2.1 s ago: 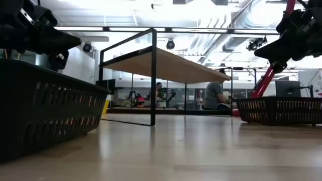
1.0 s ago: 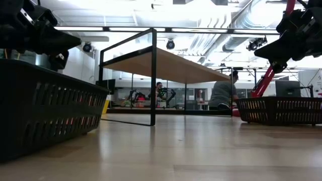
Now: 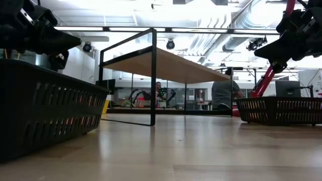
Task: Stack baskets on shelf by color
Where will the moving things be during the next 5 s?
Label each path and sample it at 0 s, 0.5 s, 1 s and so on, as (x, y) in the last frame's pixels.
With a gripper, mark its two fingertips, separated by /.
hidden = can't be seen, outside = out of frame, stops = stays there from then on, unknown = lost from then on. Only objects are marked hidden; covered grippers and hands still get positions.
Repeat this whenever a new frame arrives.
yellow plastic basket: (98, 106) (98, 106) (98, 106) (98, 106) (98, 106) (98, 106) (98, 106) (98, 106) (98, 106) (99, 105) (102, 93)
robot's left gripper: (81, 43)/(81, 43) (81, 43)/(81, 42) (81, 42)/(81, 42) (81, 43)/(81, 42) (81, 43)/(81, 42) (82, 35)/(82, 35) (95, 18)/(95, 16) (94, 56)/(101, 52) (96, 93)/(105, 91) (95, 106)/(104, 107) (104, 98)/(105, 98)

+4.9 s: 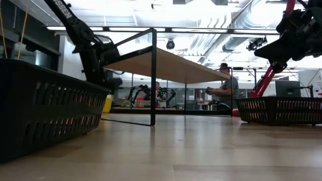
yellow plastic basket: (100, 104) (108, 47) (136, 22) (153, 32) (146, 39) (143, 42) stops
robot's left gripper: (103, 105)/(104, 105) (120, 36)/(120, 36) outside (166, 27)/(166, 27) (154, 32)/(154, 32) (149, 28)/(156, 24) outside outside outside outside outside
robot's right gripper: (254, 55)/(254, 55) (254, 55)/(254, 55) (254, 55)/(254, 55) (254, 55)/(254, 55) (254, 55)/(254, 55) (254, 55)/(254, 55) (254, 55)/(254, 55) (252, 52)/(252, 52) outside (240, 22)/(240, 22) (271, 51)/(277, 59)

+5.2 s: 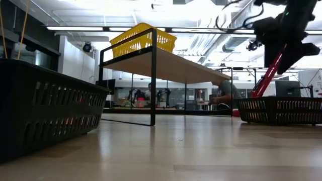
yellow plastic basket: (143, 42) (143, 42) (143, 42) (143, 42) (143, 42) (143, 42) (145, 42) (150, 42) stops
yellow plastic basket: hidden hidden hidden hidden hidden (186, 3) (147, 11) (152, 24) (153, 26) stops
robot's right gripper: (264, 69)/(277, 75) (261, 95)/(271, 95) (265, 108)/(272, 106) (274, 110)/(274, 109) (257, 37)/(257, 38) outside (138, 0)/(138, 1) (152, 19)/(152, 19) (153, 18)/(155, 22) outside/(160, 6) outside

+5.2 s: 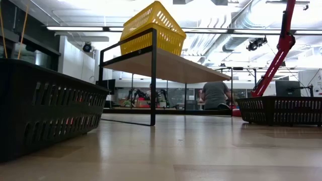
yellow plastic basket: (152, 42) (150, 43) (147, 44) (146, 44) (146, 45) (148, 45) (149, 45) (149, 45) (148, 44) (143, 43) (141, 41)
yellow plastic basket: (153, 27) (151, 26) (148, 26) (147, 26) (149, 28) (150, 36) (150, 41) (150, 42) (149, 42) (144, 40) (141, 39)
robot's left gripper: outside (145, 15)/(138, 10) (144, 22)/(138, 18) (140, 16)/(140, 16) (144, 21)/(144, 21) (150, 32)/(150, 31) (147, 14)/(145, 9) (125, 4)/(125, 4) (113, 36)/(113, 36) (109, 25)/(109, 25) (101, 12)/(101, 12)
robot's right gripper: outside outside outside/(220, 3) outside/(219, 2) outside/(218, 3) outside/(217, 3) outside/(213, 4) (193, 37)/(194, 38) (177, 51)/(177, 51) (173, 45)/(173, 45) (172, 41)/(172, 41)

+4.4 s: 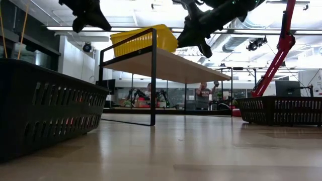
robot's left gripper: (111, 29)/(111, 29) (102, 14)/(102, 14) (100, 8)/(100, 8) outside outside (43, 60)/(15, 49) (17, 94)/outside outside (11, 61)/(11, 61) outside (128, 16)/(128, 16)
robot's right gripper: (173, 47)/(173, 47) (172, 42)/(172, 42) (179, 34)/(179, 34) (204, 4)/(204, 4) (207, 11)/(207, 11) (208, 13)/(208, 13) stops

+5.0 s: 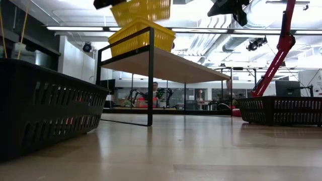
yellow plastic basket: (141, 10) (139, 20) (139, 19) (139, 27) (139, 32) (139, 32) (139, 32) (141, 33) stops
robot's left gripper: (128, 16)/(128, 16) (126, 25)/(126, 25) (125, 27)/(125, 27) (125, 28)/(126, 27) (129, 17)/(132, 12) outside (137, 22)/(137, 22) (129, 35)/(129, 35) (121, 6)/(121, 6) outside outside
robot's right gripper: (208, 15)/(208, 15) (208, 16)/(208, 16) (208, 16)/(208, 16) (208, 17)/(208, 17) (208, 16)/(208, 17) (208, 16)/(208, 16) (208, 16)/(208, 16) (208, 16)/(208, 16) (194, 23)/(194, 23) (160, 44)/(160, 44) (152, 53)/(152, 53)

